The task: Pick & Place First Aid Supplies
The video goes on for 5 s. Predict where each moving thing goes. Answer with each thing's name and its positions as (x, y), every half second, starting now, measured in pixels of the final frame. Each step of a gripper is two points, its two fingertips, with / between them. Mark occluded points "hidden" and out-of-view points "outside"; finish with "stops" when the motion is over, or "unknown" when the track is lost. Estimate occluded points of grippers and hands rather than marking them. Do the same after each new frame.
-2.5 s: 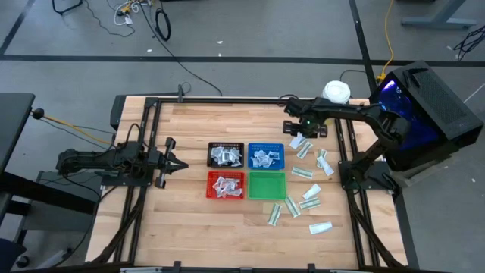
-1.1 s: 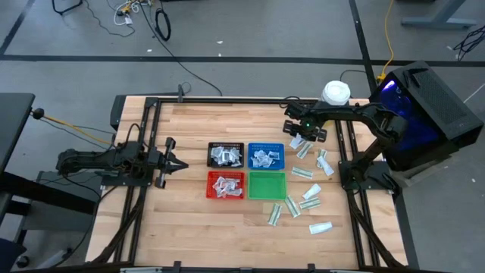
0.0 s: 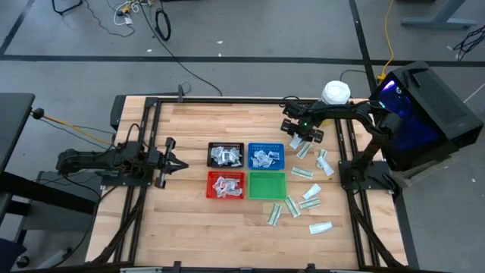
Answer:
white wrapped bandage: (297, 140) (297, 141) (297, 141) (296, 140) (291, 139) (283, 143) (273, 148) (268, 167) (267, 176) (266, 177) (266, 184)
robot's right gripper: (291, 137)/(300, 140) (293, 138)/(300, 141) (295, 139)/(299, 141) (294, 137)/(298, 139) (287, 135)/(291, 136) (283, 130)/(287, 131) (267, 138)/(270, 137) (263, 171)/(264, 167) (264, 177)/(264, 172) (262, 180)/(262, 175) (264, 188)/(263, 181)

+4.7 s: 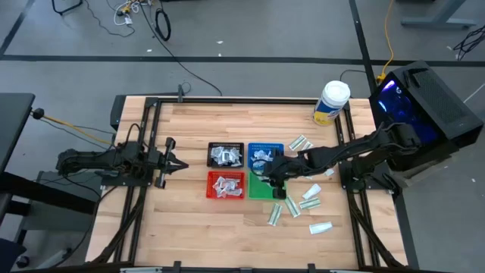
white wrapped bandage: (265, 179) (266, 188) stops
robot's right gripper: (262, 182)/(262, 176) (264, 191)/(263, 181) (267, 189)/(266, 176) (278, 167)/(280, 155) (292, 147)/(288, 135) (296, 144)/(291, 133) (292, 142)/(289, 131) (286, 127)/(285, 116) (291, 125)/(293, 114) (299, 135)/(295, 120) (299, 150)/(292, 136)

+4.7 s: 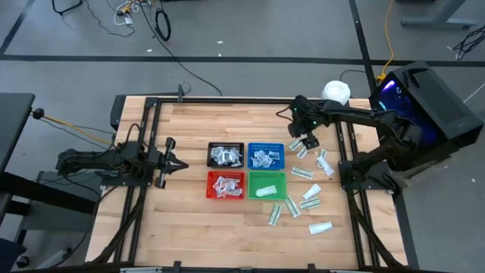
robot's right gripper: (298, 141)/(293, 127) (302, 153)/(294, 140) (295, 146)/(288, 133) (296, 149)/(288, 136) (295, 149)/(288, 136) (296, 151)/(289, 138) (296, 150)/(290, 140) (296, 150)/(292, 142) (297, 150)/(293, 143) (297, 149)/(294, 144) (298, 144)/(295, 139)

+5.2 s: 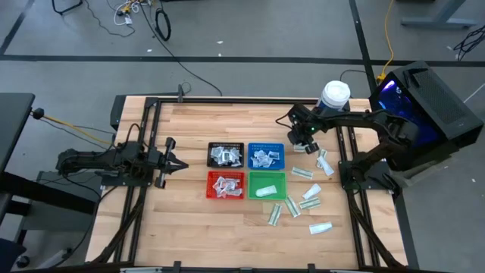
robot's right gripper: (296, 142)/(293, 136) (295, 140)/(293, 134) (296, 147)/(295, 137) (296, 154)/(294, 143) (296, 156)/(294, 145) (296, 154)/(295, 143) (295, 153)/(294, 144) (294, 151)/(294, 146) (294, 150)/(294, 144) (294, 150)/(294, 144) (292, 143)/(292, 138)

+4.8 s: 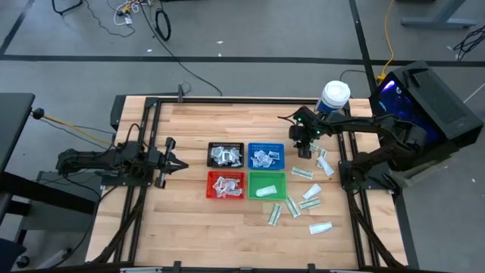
green-striped wrapped bandage: (301, 146) (294, 145) (286, 144) (286, 144) (285, 144) (286, 144) (286, 144) (286, 144) (286, 144) (286, 143) (286, 140)
robot's right gripper: (293, 147)/(293, 141) (291, 139)/(291, 133) (291, 137)/(292, 131) (289, 141)/(292, 133) (288, 149)/(290, 137) (287, 147)/(291, 138) (288, 148)/(291, 138) (289, 150)/(291, 140) (290, 149)/(291, 143) (290, 147)/(291, 145) (290, 145)/(291, 144)

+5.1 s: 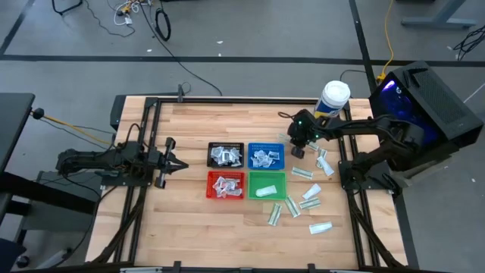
green-striped wrapped bandage: (286, 139) (287, 130) (278, 142) (275, 153) (271, 171) (268, 182) (268, 185) (268, 190) stops
robot's right gripper: (290, 142)/(290, 141) (290, 133)/(290, 132) (282, 138)/(283, 136) (277, 162)/(276, 160) (276, 177)/(275, 175) (272, 184)/(272, 182) (275, 186)/(274, 184) (275, 189)/(273, 182) (275, 188)/(272, 175) (282, 162)/(283, 151) (297, 147)/(300, 136)

